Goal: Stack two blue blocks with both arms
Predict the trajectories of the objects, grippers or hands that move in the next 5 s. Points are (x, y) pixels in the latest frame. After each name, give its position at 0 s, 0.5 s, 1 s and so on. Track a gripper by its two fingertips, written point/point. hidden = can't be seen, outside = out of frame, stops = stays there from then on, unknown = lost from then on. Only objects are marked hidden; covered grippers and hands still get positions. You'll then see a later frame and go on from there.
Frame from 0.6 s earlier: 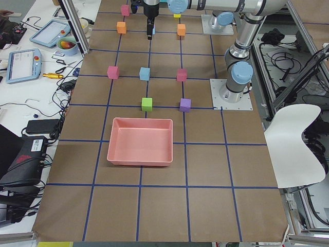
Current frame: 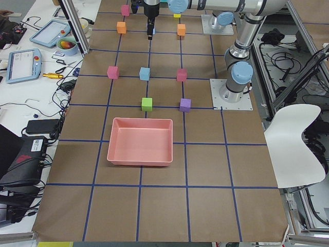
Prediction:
light blue block: (151, 29) (151, 29) (150, 29) (149, 29) (143, 31) (129, 40) (123, 45) (123, 47) stops
left gripper: (151, 33)/(151, 26) (151, 32)/(151, 27) (150, 32)/(150, 27) (149, 31)/(149, 26) (144, 33)/(144, 28) (130, 42)/(131, 37) (125, 43)/(126, 38) (126, 38)/(127, 32) (127, 35)/(127, 28) outside outside
right gripper: (150, 40)/(151, 32) (150, 40)/(151, 32) (150, 40)/(151, 33) (150, 41)/(150, 33) (150, 44)/(150, 37) (148, 54)/(149, 47) (146, 63)/(147, 55) (144, 70)/(145, 62) (143, 75)/(143, 67) (142, 77)/(143, 69) (143, 76)/(143, 70)

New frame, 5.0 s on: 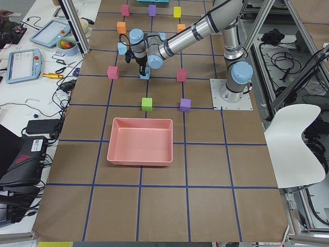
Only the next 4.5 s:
light blue block: (145, 73) (137, 62) (128, 51) (121, 41) stops
right gripper: (143, 76)/(143, 70) (135, 64)/(136, 59) (127, 53)/(128, 48) (120, 44)/(121, 39) (120, 44)/(121, 39) (120, 44)/(121, 38) (120, 43)/(121, 36) (122, 41)/(123, 34) (136, 38)/(137, 31) (150, 34)/(151, 27)

